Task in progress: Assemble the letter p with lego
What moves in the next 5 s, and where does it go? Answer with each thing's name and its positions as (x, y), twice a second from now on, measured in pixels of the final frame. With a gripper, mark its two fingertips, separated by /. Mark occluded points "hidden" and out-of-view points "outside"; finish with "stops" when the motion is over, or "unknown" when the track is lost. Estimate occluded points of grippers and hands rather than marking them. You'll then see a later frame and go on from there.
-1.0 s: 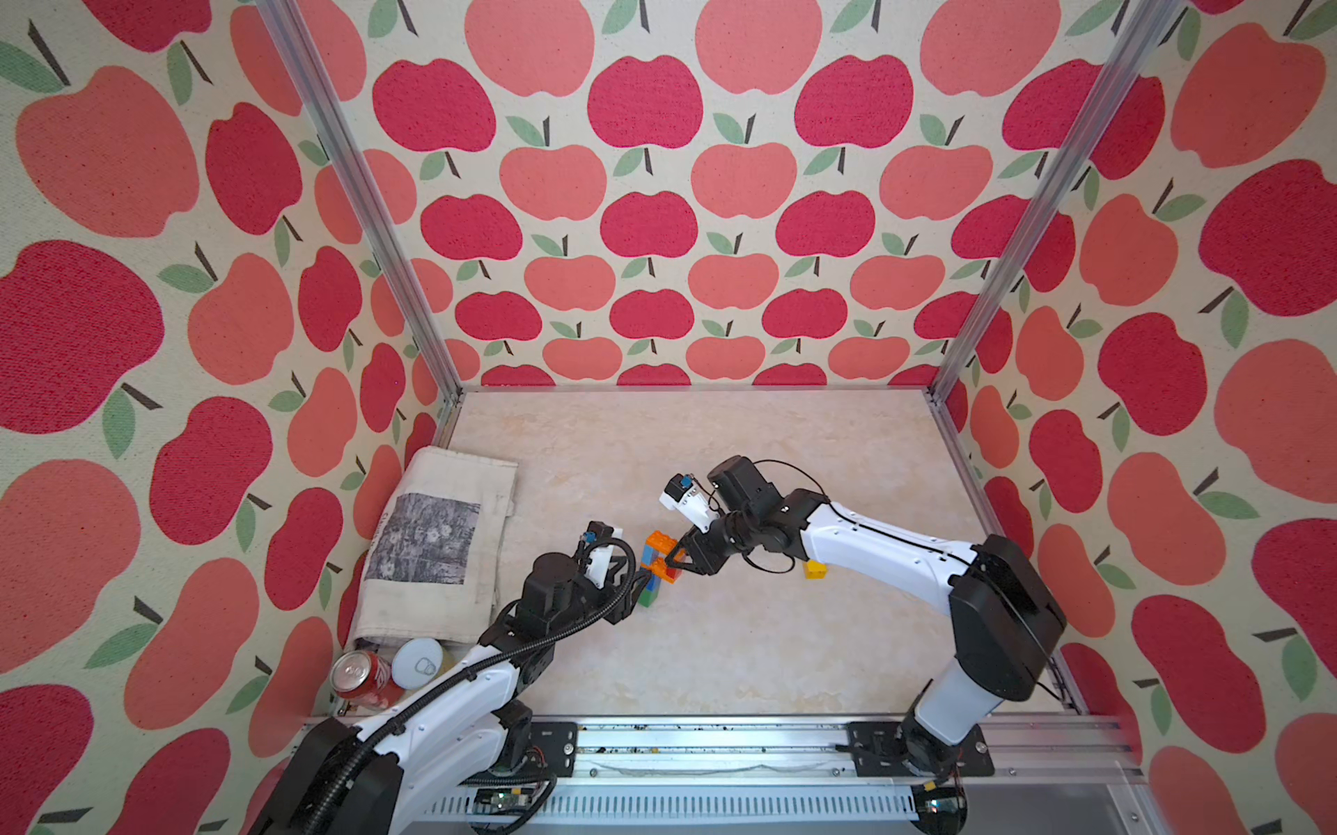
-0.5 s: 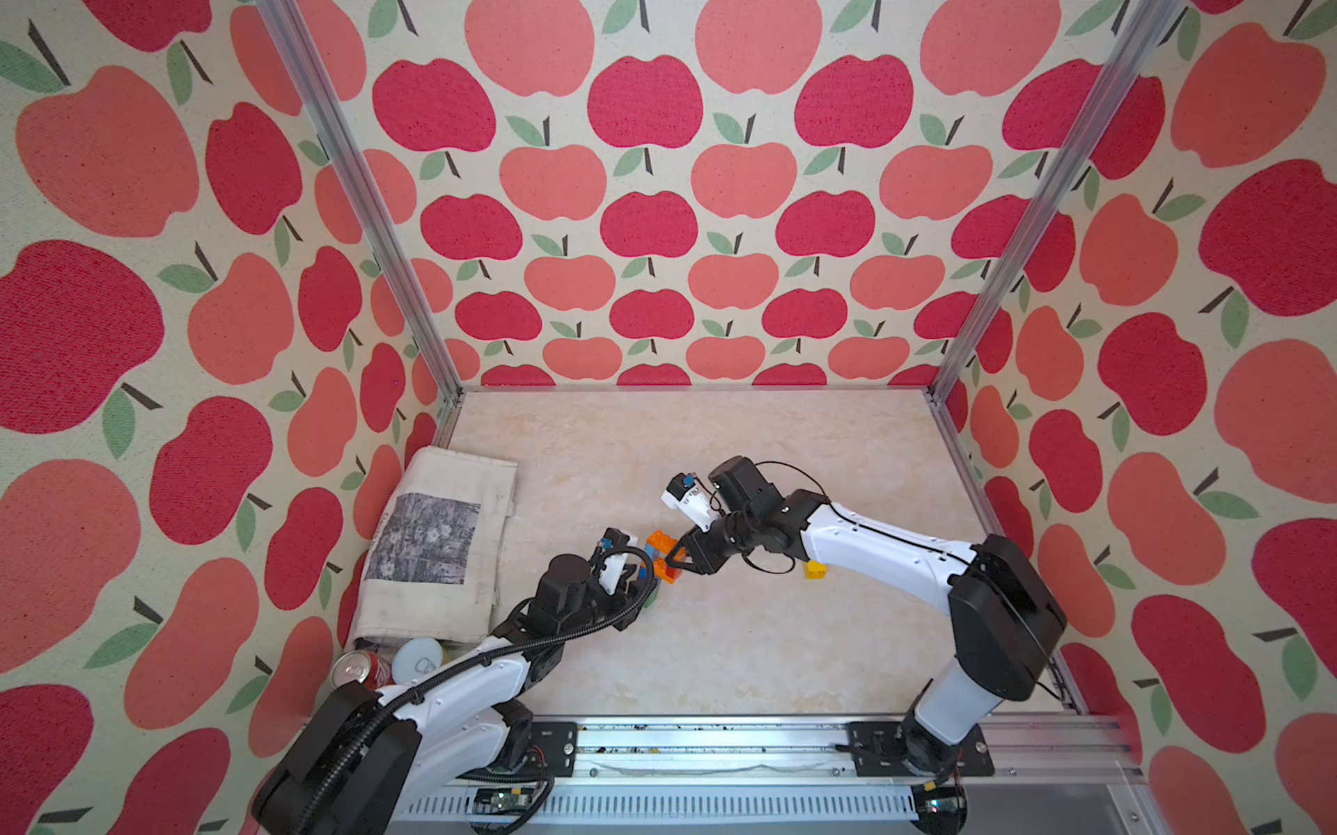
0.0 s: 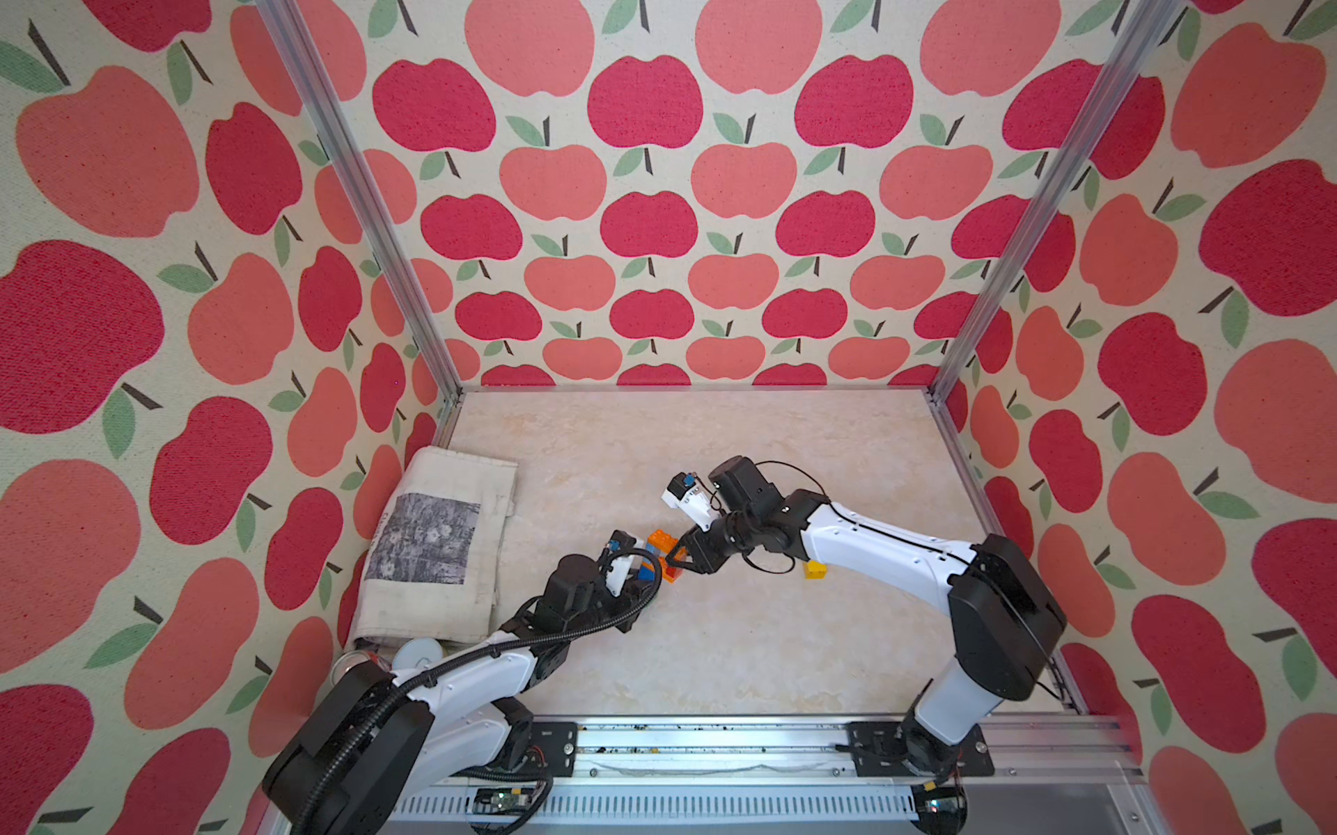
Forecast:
robot's left gripper: (641, 573)/(656, 584) (641, 570)/(656, 580) (642, 568)/(658, 578) (644, 567)/(657, 575) (647, 562)/(661, 570) (643, 560)/(659, 565) (633, 563)/(650, 564) (633, 559)/(650, 559) (629, 560)/(663, 558) (532, 515)/(587, 509) (499, 526)/(550, 525)
robot's right gripper: (668, 561)/(678, 552) (667, 558)/(677, 550) (664, 557)/(675, 550) (664, 556)/(675, 548) (665, 557)/(686, 543) (740, 528)/(769, 514) (761, 578)/(789, 564) (763, 580)/(790, 565) (777, 572)/(808, 557) (856, 530)/(909, 524) (837, 513)/(887, 501)

